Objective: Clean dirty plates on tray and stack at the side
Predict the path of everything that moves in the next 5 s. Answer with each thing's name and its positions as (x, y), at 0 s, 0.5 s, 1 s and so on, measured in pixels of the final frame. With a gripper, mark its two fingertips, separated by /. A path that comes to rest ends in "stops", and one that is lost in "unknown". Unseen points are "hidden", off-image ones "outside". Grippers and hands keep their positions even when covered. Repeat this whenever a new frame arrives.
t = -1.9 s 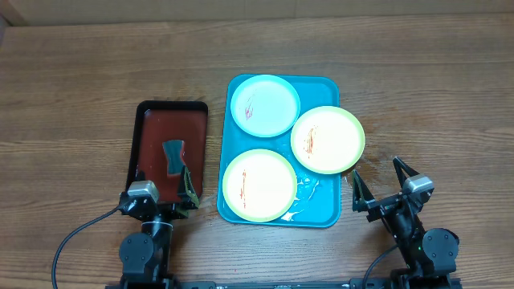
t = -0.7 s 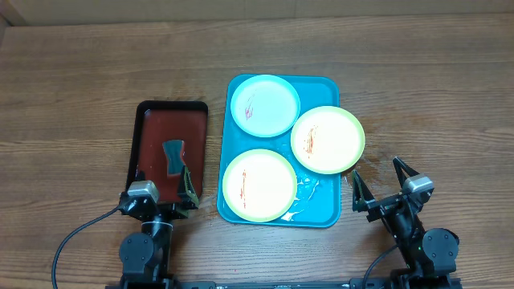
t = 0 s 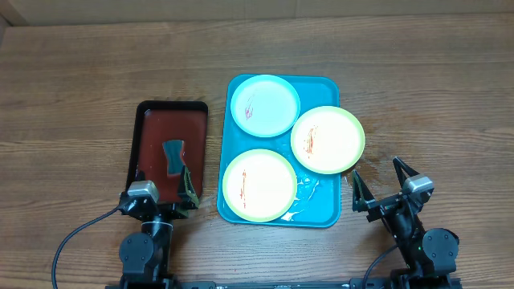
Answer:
robot's left gripper: (143, 172)/(183, 167) (143, 172)/(183, 167) (143, 172)/(183, 167) (143, 172)/(183, 167) (143, 172)/(183, 167) (143, 172)/(183, 167) (143, 172)/(183, 167) (143, 172)/(183, 167) (143, 172)/(183, 167) (144, 164)/(186, 163) (136, 128)/(182, 119)
robot's right gripper: (354, 172)/(393, 160) (354, 172)/(393, 160) (354, 172)/(393, 160) (354, 172)/(393, 160) (354, 172)/(393, 160) (354, 172)/(393, 160) (354, 172)/(393, 160) (354, 172)/(393, 160) (353, 172)/(392, 160) (350, 176)/(386, 161) (349, 131)/(387, 132)

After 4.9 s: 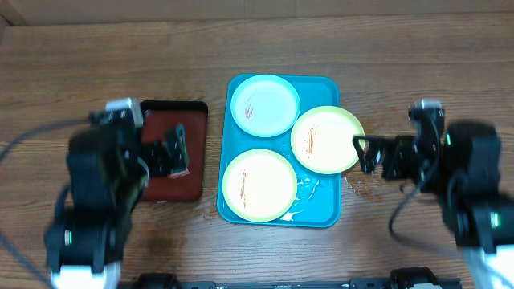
green and orange sponge: (174, 157) (174, 157) (175, 159) (177, 159) (184, 150) (186, 148) (188, 145) (210, 144) (243, 162) (244, 173) (244, 179)
yellow plate: (259, 185) (259, 185) (259, 185) (259, 185) (259, 185) (260, 185) (260, 185) (260, 181) (261, 175) stops
robot's left gripper: (133, 135)/(179, 127) (148, 156)/(187, 143) (170, 162)/(186, 156) (174, 156)/(174, 156) (165, 150)/(183, 145) (179, 159)/(180, 159) (179, 145)/(179, 145) (206, 147)/(206, 147) (245, 162)/(245, 162) (239, 178)/(239, 178) (259, 180)/(260, 180)
robot's right gripper: (354, 141)/(393, 139) (331, 141)/(361, 143) (320, 157)/(346, 156) (312, 171)/(337, 171) (293, 187)/(317, 184) (291, 188)/(313, 186) (286, 193)/(302, 190) (296, 176)/(296, 176) (297, 171)/(297, 171) stops

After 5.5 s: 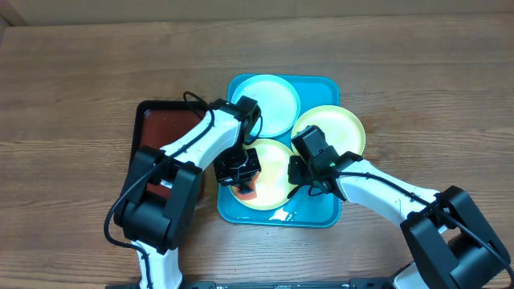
green and orange sponge: (245, 185) (261, 174) (249, 166) (194, 144) (169, 165) (170, 165) (170, 165) (170, 165) hidden hidden (170, 165)
yellow plate: (263, 174) (266, 171) (265, 169) (266, 169) (273, 176) (234, 137) (170, 112) (150, 134) (159, 128) (263, 106) (366, 84)
robot's left gripper: (243, 186)/(243, 186) (271, 174)/(272, 174) (231, 164)/(231, 164) (189, 143)/(190, 143) (163, 166)/(169, 163) (133, 152)/(165, 134) (79, 135)/(117, 102) (80, 140)/(118, 107) (79, 140)/(118, 107) (79, 140)/(118, 107) (85, 133)/(125, 104)
robot's right gripper: (299, 171)/(299, 171) (302, 169)/(302, 169) (301, 169)/(301, 169) (302, 171)/(303, 171) (309, 178)/(310, 178) (294, 139)/(294, 139) (213, 102)/(213, 102) (188, 118)/(188, 118) (191, 118)/(191, 118) (231, 103)/(231, 103) (361, 73)/(361, 73)

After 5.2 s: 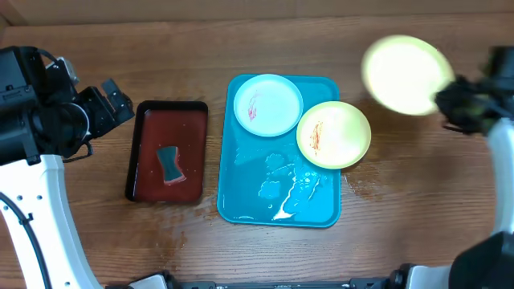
green and orange sponge: (170, 165) (170, 165) (170, 165) (170, 165) (170, 165) (170, 165) (172, 163) (178, 160) (184, 158) (223, 157) (275, 163)
yellow plate: (408, 75) (415, 141) (404, 140) (393, 140) (384, 139) stops
yellow plate: (333, 135) (333, 135) (334, 136) (334, 137) (330, 142) (303, 159) (286, 170) stops
robot's left gripper: (91, 129)/(131, 102) (109, 114)/(151, 93) (110, 119)/(154, 100) (133, 127)/(172, 115) (130, 130)/(167, 119) (137, 150)/(172, 138) (155, 165)/(179, 156) (170, 168)/(171, 168) (165, 147)/(166, 147) (236, 133)/(237, 133) (276, 160)/(276, 160)
robot's right gripper: (442, 106)/(442, 106) (434, 173)/(434, 173) (393, 159)/(409, 168) (367, 131)/(379, 135) (369, 143)/(369, 143) (323, 166)/(323, 166) (321, 173)/(321, 173) (323, 182)/(323, 182) (319, 173)/(320, 173) stops

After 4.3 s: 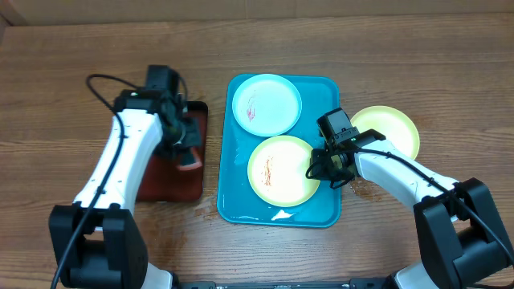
green and orange sponge: (187, 156) (277, 159) (271, 170) (279, 170) (271, 170) (283, 166) (290, 168) (251, 152) (202, 145) (175, 168) (172, 163)
yellow plate: (284, 171) (284, 171) (284, 171) (286, 170) (289, 164) (295, 158) (298, 156) (294, 160) (291, 167) (281, 158) (213, 113)
robot's left gripper: (189, 146)/(189, 146) (278, 150)/(278, 150) (267, 162)/(267, 162) (278, 161)/(278, 161) (274, 173)/(275, 173) (282, 158)/(282, 158) (303, 162)/(303, 162) (262, 155)/(263, 155) (177, 122)/(177, 122) (153, 155)/(172, 147) (99, 107)/(136, 80)
robot's right gripper: (319, 173)/(320, 173) (319, 173)/(320, 173) (320, 174)/(320, 174) (322, 174)/(322, 174) (323, 174)/(323, 174) (329, 171)/(329, 171) (332, 170)/(332, 170) (330, 170)/(331, 170) (324, 169)/(324, 169) (327, 163)/(328, 163) (243, 87)/(243, 87)

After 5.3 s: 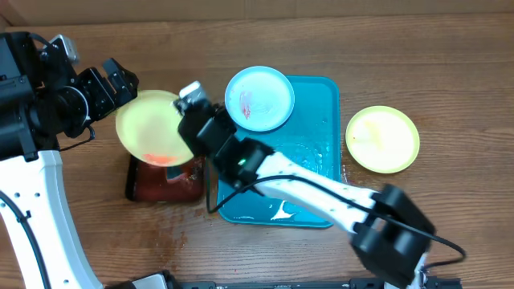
yellow plate: (157, 128) (156, 128) (159, 117) (237, 88) (348, 90) (383, 141) stops
light blue plate: (259, 98) (259, 98) (259, 98) (259, 98) (259, 98) (259, 98) (259, 98) (266, 113) (276, 139) (275, 142) (275, 144)
robot's left gripper: (98, 106)/(136, 79) (98, 107)/(136, 81) (95, 108)/(134, 83) (93, 109)/(133, 84) (92, 109)/(134, 87) (92, 109)/(134, 87) (101, 111)/(144, 92) (112, 117)/(154, 103) (121, 135)/(162, 123) (168, 162)/(191, 156) (172, 150)/(186, 146)
robot's right gripper: (200, 111)/(200, 111) (192, 113)/(192, 113) (194, 106)/(194, 106) (249, 92)/(249, 92) (414, 111)/(414, 111) (393, 134)/(408, 145) (296, 93)/(316, 90) (301, 115)/(301, 115) (317, 144)/(317, 144) (311, 145)/(311, 145) (311, 146)/(312, 146)

